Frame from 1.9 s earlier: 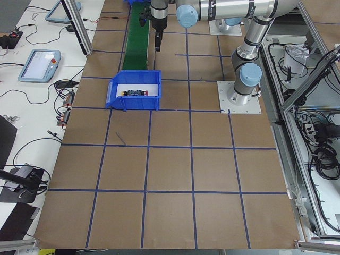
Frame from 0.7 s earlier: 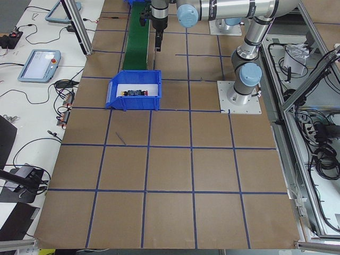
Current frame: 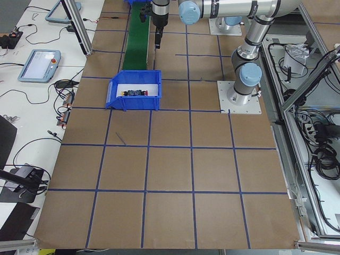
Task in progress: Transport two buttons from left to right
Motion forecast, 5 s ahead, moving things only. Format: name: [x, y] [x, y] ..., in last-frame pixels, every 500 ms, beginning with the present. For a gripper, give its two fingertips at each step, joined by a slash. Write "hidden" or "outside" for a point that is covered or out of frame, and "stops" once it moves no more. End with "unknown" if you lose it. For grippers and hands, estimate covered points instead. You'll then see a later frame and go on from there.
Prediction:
robot's left gripper: [158, 48]/[160, 38] [159, 49]/[161, 39] [157, 49]/[161, 39] [155, 55]/[158, 44] [144, 64]/[146, 53] [131, 75]/[133, 63] [133, 79]/[134, 71] [139, 84]/[140, 77] [140, 89]/[141, 83] [136, 93]/[137, 86] [135, 94]/[136, 88]
robot's right gripper: outside outside outside outside outside outside outside outside outside [153, 0]/outside [150, 2]/outside

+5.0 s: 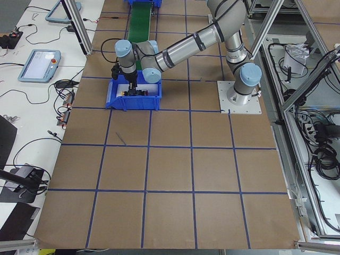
red push button: [141, 93] [141, 93] [141, 93] [141, 92] [141, 89] [143, 84] [143, 75] [143, 65] [143, 54] [139, 52] [140, 51]
robot's left gripper: [135, 94]/[136, 87] [135, 95]/[136, 88] [136, 97]/[136, 90] [135, 96]/[135, 91] [133, 93]/[134, 89] [134, 89]/[134, 84] [138, 77]/[139, 72] [138, 64]/[139, 60] [137, 56]/[137, 52] [134, 54]/[134, 50] [135, 53]/[135, 49]
robot's right gripper: [150, 2]/outside [146, 3]/outside [141, 5]/outside [139, 5]/outside [138, 6]/outside [138, 8]/[139, 1] [135, 10]/[136, 3] stops

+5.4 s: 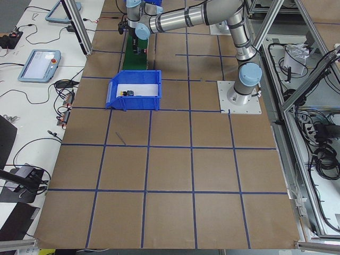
robot's left gripper: [135, 53]/[135, 50] [134, 54]/[135, 49] [131, 55]/[132, 46] [128, 60]/[129, 51] [126, 62]/[126, 52] [126, 64]/[125, 52] [125, 75]/[124, 64] [123, 81]/[122, 71] [121, 84]/[121, 76] [122, 87]/[122, 78] [124, 93]/[125, 84]
robot's right gripper: [135, 11]/[136, 3] [135, 11]/[137, 3] [135, 11]/[137, 4] [135, 11]/[137, 4] [135, 11]/[137, 4] [135, 11]/[136, 3] [135, 11]/[136, 4] [136, 15]/[137, 8] stops

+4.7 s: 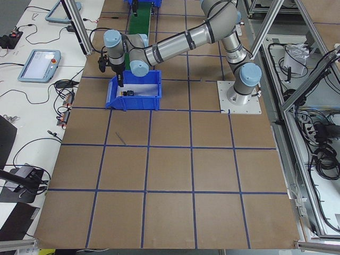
yellow push button: [127, 93] [127, 93] [127, 93] [127, 93] [127, 93] [127, 93] [127, 90] [126, 85] [126, 79] [127, 71] [127, 66]
robot's left gripper: [123, 88]/[123, 80] [124, 94]/[125, 85] [125, 94]/[125, 86] [127, 96]/[128, 88] [128, 97]/[128, 88] [129, 98]/[129, 89] [129, 96]/[129, 91] [128, 92]/[128, 87] [128, 83]/[129, 78] [129, 73]/[130, 68] [131, 61]/[131, 56]

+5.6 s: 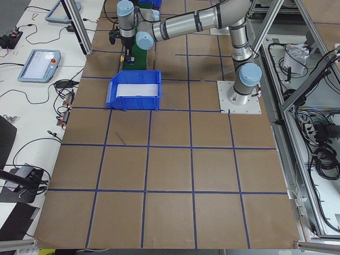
robot's left gripper: [129, 63]/[130, 59] [129, 66]/[129, 62] [131, 66]/[131, 62] [131, 67]/[133, 60] [130, 68]/[131, 59] [128, 69]/[129, 60] [130, 68]/[131, 58] [133, 58]/[133, 48] [143, 57]/[142, 47] [145, 58]/[145, 48] [147, 54]/[147, 44]
robot's right gripper: [135, 20]/[137, 13] [136, 23]/[137, 15] [136, 24]/[137, 17] [136, 26]/[137, 18] [137, 27]/[138, 20] [138, 27]/[138, 21] [141, 26]/[141, 23] [139, 20]/[139, 17] [139, 3]/[139, 0] outside outside

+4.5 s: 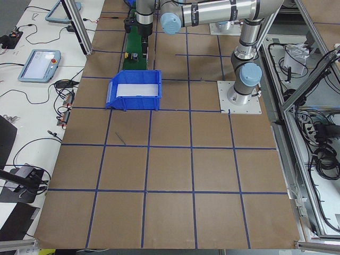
yellow push button: [131, 56] [131, 54] [132, 53] [132, 52] [132, 51] [132, 49] [132, 48] [133, 47] [133, 46] stops
robot's left gripper: [145, 58]/[145, 48] [147, 54]/[148, 43] [149, 54]/[149, 43] [151, 55]/[151, 44] [151, 57]/[151, 46] [151, 58]/[150, 47] [151, 57]/[151, 47] [151, 57]/[151, 47] [152, 57]/[151, 46] [152, 56]/[151, 45] [154, 55]/[153, 44]

